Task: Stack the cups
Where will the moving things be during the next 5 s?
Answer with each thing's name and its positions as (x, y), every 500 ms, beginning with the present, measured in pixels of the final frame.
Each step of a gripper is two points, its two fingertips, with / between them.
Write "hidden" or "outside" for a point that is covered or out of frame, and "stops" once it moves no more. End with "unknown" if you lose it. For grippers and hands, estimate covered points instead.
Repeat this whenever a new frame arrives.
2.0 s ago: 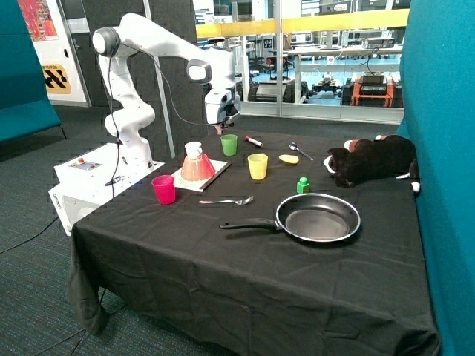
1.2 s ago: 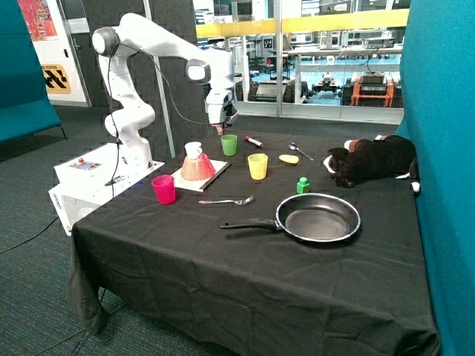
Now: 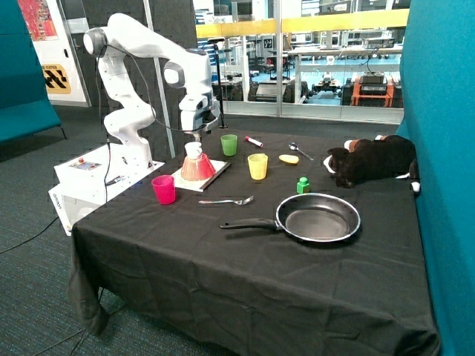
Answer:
gripper: (200, 140)/(209, 135) (187, 146)/(198, 140) (180, 151)/(193, 146) (176, 154)/(190, 149) (169, 158)/(184, 153) (165, 164)/(180, 158) (164, 169)/(179, 163) (165, 173)/(179, 167) (166, 178)/(180, 172) (170, 180)/(183, 174) (172, 181)/(182, 176)

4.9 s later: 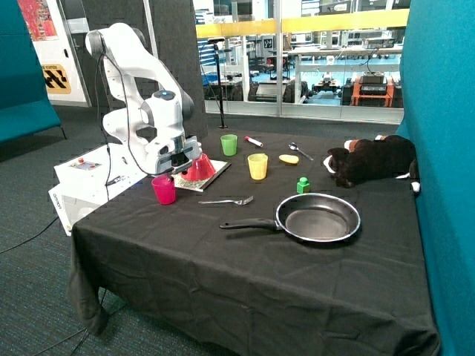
pink cup: (164, 190) (164, 190) (164, 190) (164, 189) (167, 186) (174, 175) (190, 161) (207, 150) (223, 142) (235, 138) (246, 137)
gripper: (172, 180)/(183, 175) (167, 182)/(178, 177) (168, 181)/(175, 178) (171, 179)/(172, 179) (173, 176)/(174, 176) (180, 165)/(181, 165) (195, 151)/(195, 151) (212, 139)/(212, 139) (227, 132)/(227, 132) (238, 128)/(238, 128) (247, 127)/(247, 127)

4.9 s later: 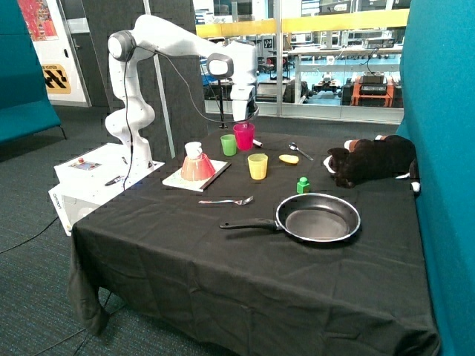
pink cup: (244, 136) (252, 137) (256, 139) (256, 143) (256, 146) (256, 149) (255, 151) (255, 152) (255, 154) (255, 155) (258, 161)
gripper: (246, 127)/(246, 127) (254, 127)/(254, 127) (259, 129)/(259, 129) (258, 133)/(259, 133) (257, 138)/(257, 138) (256, 140)/(257, 140) (257, 143)/(257, 142) stops

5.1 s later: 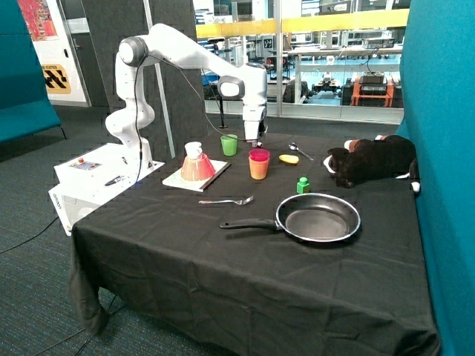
gripper: (256, 145)/(256, 144) (257, 145)/(257, 143) (256, 139)/(256, 137) (249, 135)/(249, 133) (243, 130)/(242, 128) (236, 126)/(234, 124) (231, 123)/(227, 121) (229, 123)/(223, 120) (225, 126)/(219, 123) (223, 130)/(217, 127) (224, 132)/(219, 129)

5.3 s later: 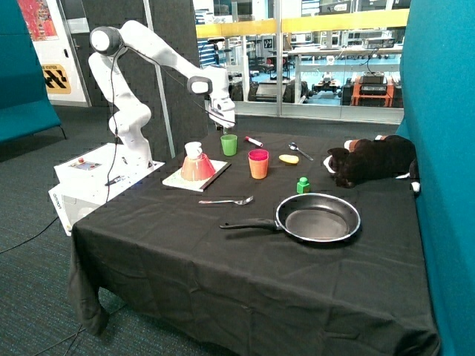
green cup: (229, 145) (229, 145) (229, 145) (229, 145) (229, 145) (229, 145) (230, 143) (232, 138) (235, 132) (239, 126) (243, 123)
gripper: (225, 134)/(220, 131) (227, 136)/(222, 133) (228, 138)/(223, 135) (228, 139)/(224, 136) (227, 139)/(226, 138) (227, 139)/(227, 138) (228, 137)/(228, 137) (230, 131)/(230, 131) (233, 124)/(233, 124) (237, 118)/(237, 118) (242, 113)/(242, 113)

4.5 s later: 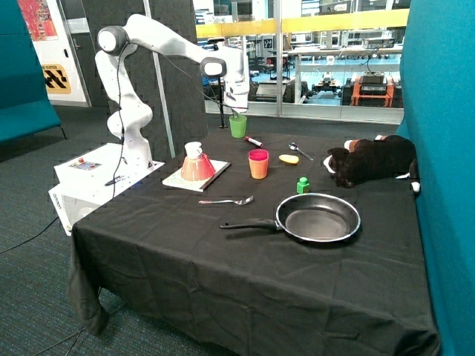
green cup: (238, 126) (243, 123) (248, 122) (251, 124) (255, 128) (256, 131) (257, 135) (257, 138) (257, 142) (258, 145) (260, 147)
gripper: (237, 118)/(236, 118) (242, 114)/(242, 113) (247, 113)/(247, 113) (251, 115)/(251, 115) (255, 118)/(255, 118) (257, 122)/(257, 122) (257, 125)/(257, 125) (257, 128)/(257, 128) (257, 132)/(257, 132) (259, 135)/(259, 135) (261, 137)/(261, 137)

